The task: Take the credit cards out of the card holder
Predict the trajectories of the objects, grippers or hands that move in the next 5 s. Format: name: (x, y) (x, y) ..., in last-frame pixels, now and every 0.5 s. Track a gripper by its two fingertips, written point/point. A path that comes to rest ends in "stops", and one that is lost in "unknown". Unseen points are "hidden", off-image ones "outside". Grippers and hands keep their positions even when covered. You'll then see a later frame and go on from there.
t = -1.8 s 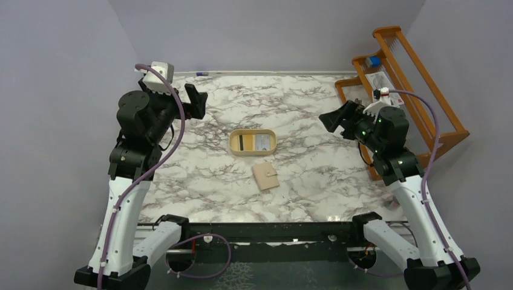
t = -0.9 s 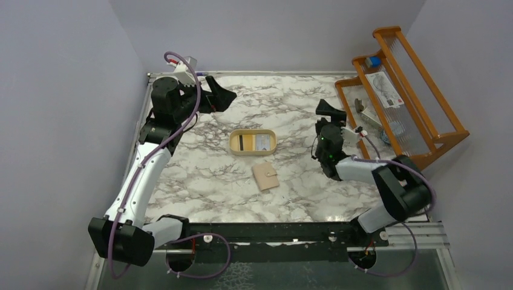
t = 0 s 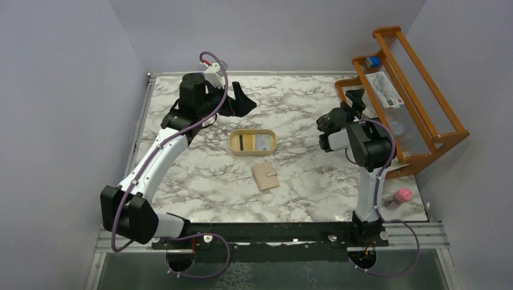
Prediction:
orange wooden rack: (398, 104) (398, 104) (399, 104) (399, 104) (397, 103) (389, 101) (373, 90) (342, 79) (288, 74) (232, 78) (203, 84)
robot's left gripper: (237, 101)/(255, 104) (243, 106)/(260, 107) (244, 107)/(260, 108) (244, 109)/(260, 110) (244, 112)/(260, 112) (239, 112)/(256, 114) (234, 112)/(252, 116) (226, 113)/(245, 116) (217, 112)/(237, 116) (209, 108)/(230, 111) (197, 96)/(222, 98)
robot's right gripper: (365, 90)/(362, 108) (386, 82)/(381, 100) (391, 81)/(387, 99) (389, 96)/(387, 106) (387, 95)/(385, 105) (365, 91)/(365, 92) (352, 82)/(352, 83) (322, 82)/(322, 84) (272, 82)/(272, 83) (223, 89)/(223, 90) (193, 100)/(194, 101)

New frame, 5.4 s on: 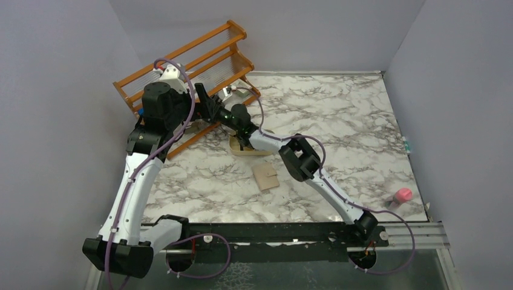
orange wooden rack: (189, 89) (189, 89) (189, 89) (189, 89) (187, 87) (182, 87) (174, 88) (167, 89) (168, 90) stops
robot's left gripper: (188, 102)/(213, 101) (189, 117)/(207, 105) (199, 114)/(205, 98) (202, 107)/(202, 93) (203, 95)/(202, 87) (197, 97)/(198, 91) (186, 96)/(187, 91) (175, 96)/(176, 88) (197, 97)/(203, 85) (216, 117)/(231, 109) (223, 149)/(243, 147)
robot's right gripper: (187, 111)/(193, 115) (230, 91)/(237, 96) (281, 68)/(284, 72) (299, 78)/(304, 80) (299, 81)/(306, 83) (298, 84)/(305, 85) (295, 87)/(301, 89) (294, 88)/(300, 90) (298, 88)/(310, 93) (300, 114)/(314, 119) (300, 151)/(314, 155)

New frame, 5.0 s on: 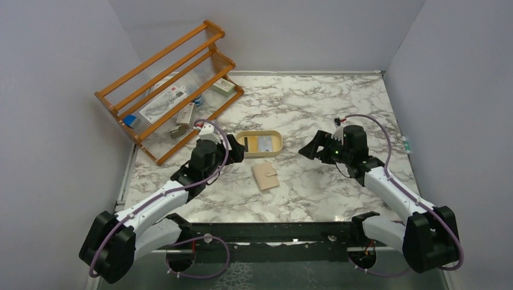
beige oval tray with cards: (259, 143) (259, 143) (259, 143) (259, 143) (259, 143) (259, 143) (262, 141) (268, 138) (271, 135) (273, 135) (276, 132)
robot's left gripper: (223, 148)/(243, 145) (215, 132)/(238, 131) (215, 132)/(238, 133) (214, 140)/(235, 138) (218, 163)/(238, 158) (228, 163)/(247, 158) (238, 151)/(255, 146) (246, 141)/(263, 135) (248, 134)/(265, 128) (256, 141)/(273, 135) (255, 134)/(273, 127)
robot's right gripper: (300, 151)/(314, 154) (302, 136)/(318, 141) (303, 134)/(320, 140) (262, 166)/(279, 159) (267, 170)/(280, 161) (267, 173)/(275, 165) (267, 176)/(272, 170) (271, 171)/(271, 171) (270, 171)/(278, 163) (274, 157)/(284, 152) (276, 143)/(285, 139)

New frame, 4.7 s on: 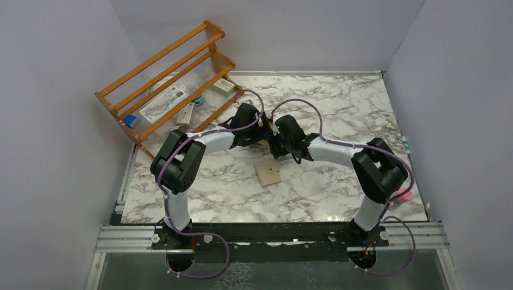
tan card holder: (268, 172) (268, 172) (268, 172) (268, 172) (267, 172) (264, 171) (261, 168) (277, 166) (278, 166) (283, 165) (288, 164)
robot's left gripper: (256, 141)/(273, 134) (245, 133)/(262, 126) (236, 143)/(254, 135) (240, 164)/(258, 155) (240, 164)/(258, 155) (243, 165)/(260, 155) (249, 164)/(265, 154) (249, 165)/(265, 154) (254, 165)/(270, 155) stops
robot's right gripper: (272, 150)/(282, 145) (274, 148)/(283, 141) (264, 169)/(272, 159) (266, 173)/(273, 163) (269, 175)/(273, 169) (268, 169)/(268, 169) (268, 159)/(268, 159) (275, 149)/(275, 149) (276, 152)/(276, 152) (301, 151)/(301, 151) (314, 159)/(325, 163)

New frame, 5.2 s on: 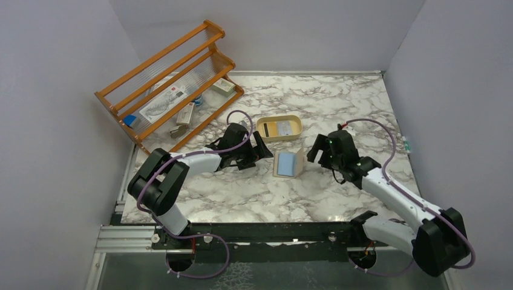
robot's left gripper: (255, 164)/(271, 155) (256, 162)/(273, 154) (258, 160)/(274, 152) (258, 157)/(274, 149) (248, 153)/(263, 143) (247, 153)/(262, 144) (246, 154)/(261, 145) (246, 155)/(261, 146) (260, 162)/(273, 153) (267, 168)/(276, 156) (274, 169)/(279, 156)
robot's right gripper: (310, 154)/(329, 161) (299, 151)/(318, 154) (275, 165)/(295, 158) (275, 172)/(294, 161) (274, 172)/(293, 162) (274, 170)/(291, 163) (278, 168)/(290, 164) (287, 165)/(289, 165) (287, 161)/(289, 161) (290, 156)/(291, 157) (289, 155)/(291, 155)

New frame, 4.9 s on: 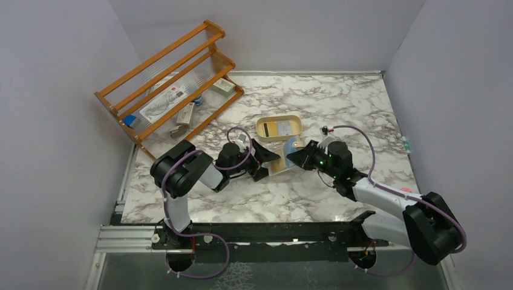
tan card holder: (285, 158) (288, 158) (288, 157) (287, 152) (288, 147) (284, 160) (283, 161) (282, 163) (283, 165) stops
robot's left gripper: (273, 170)/(279, 156) (275, 167)/(277, 157) (278, 163)/(278, 159) (276, 158)/(276, 158) (276, 149)/(276, 149) (273, 161)/(273, 161) (274, 161)/(274, 161) (272, 164)/(273, 164) (274, 166)/(274, 166) (276, 168)/(276, 168) (278, 166)/(278, 166)
robot's right gripper: (289, 155)/(290, 155) (292, 155)/(293, 155) (292, 155)/(293, 155) (294, 148)/(304, 150) (293, 135)/(307, 135) (278, 152)/(286, 155) (275, 156)/(283, 159) (275, 160)/(283, 163) stops

